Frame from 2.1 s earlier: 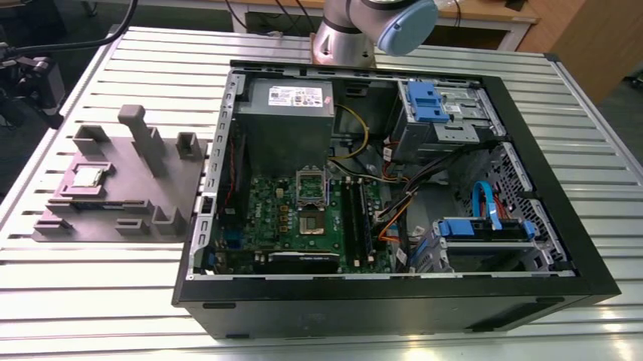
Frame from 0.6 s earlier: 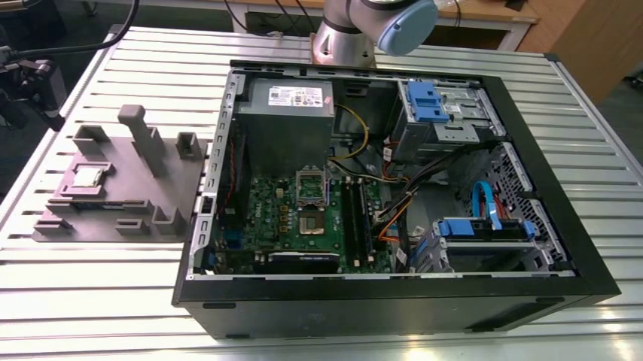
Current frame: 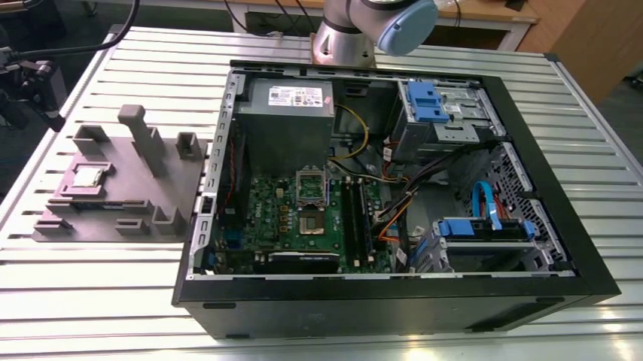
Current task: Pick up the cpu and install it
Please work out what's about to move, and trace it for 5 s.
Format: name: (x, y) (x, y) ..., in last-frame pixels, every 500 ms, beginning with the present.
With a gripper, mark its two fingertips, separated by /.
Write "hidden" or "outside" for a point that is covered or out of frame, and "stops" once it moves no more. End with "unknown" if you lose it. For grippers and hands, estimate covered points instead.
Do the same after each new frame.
gripper: (57, 131)/(24, 130) (58, 131)/(24, 130) (58, 132)/(25, 131) (59, 133)/(26, 132) (60, 134)/(27, 134) (61, 135)/(28, 135) (62, 136)/(29, 136) (63, 138)/(30, 137) stops

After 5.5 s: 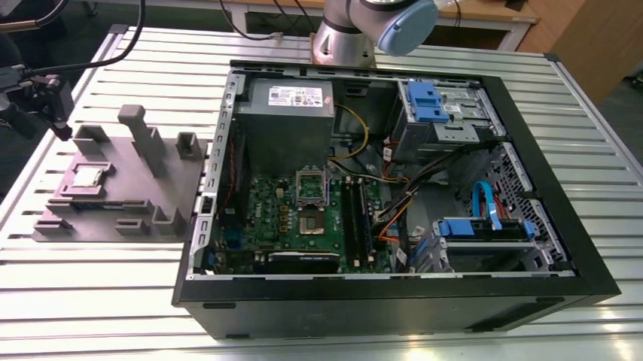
gripper: (65, 140)/(32, 140) (65, 140)/(33, 140) (65, 140)/(33, 140) (66, 140)/(33, 141) (66, 140)/(33, 141) (66, 140)/(33, 141) (72, 140)/(29, 141) (77, 143)/(35, 145) (80, 148)/(39, 149) (83, 153)/(43, 153) (84, 157)/(44, 156)

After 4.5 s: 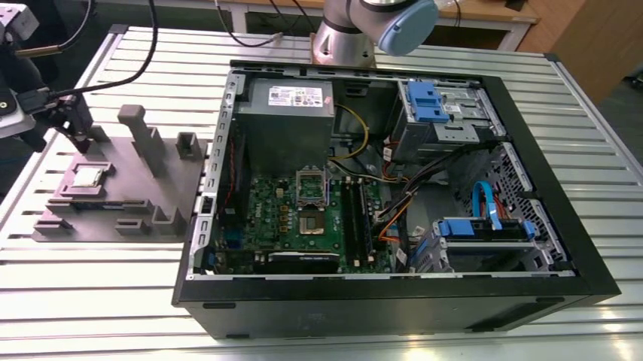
gripper: (83, 153)/(43, 153) (84, 157)/(44, 156) (86, 161)/(46, 161) (88, 166)/(49, 167) (93, 170)/(54, 170) (98, 173)/(60, 174) (101, 176)/(63, 177) (102, 178)/(65, 179) stops

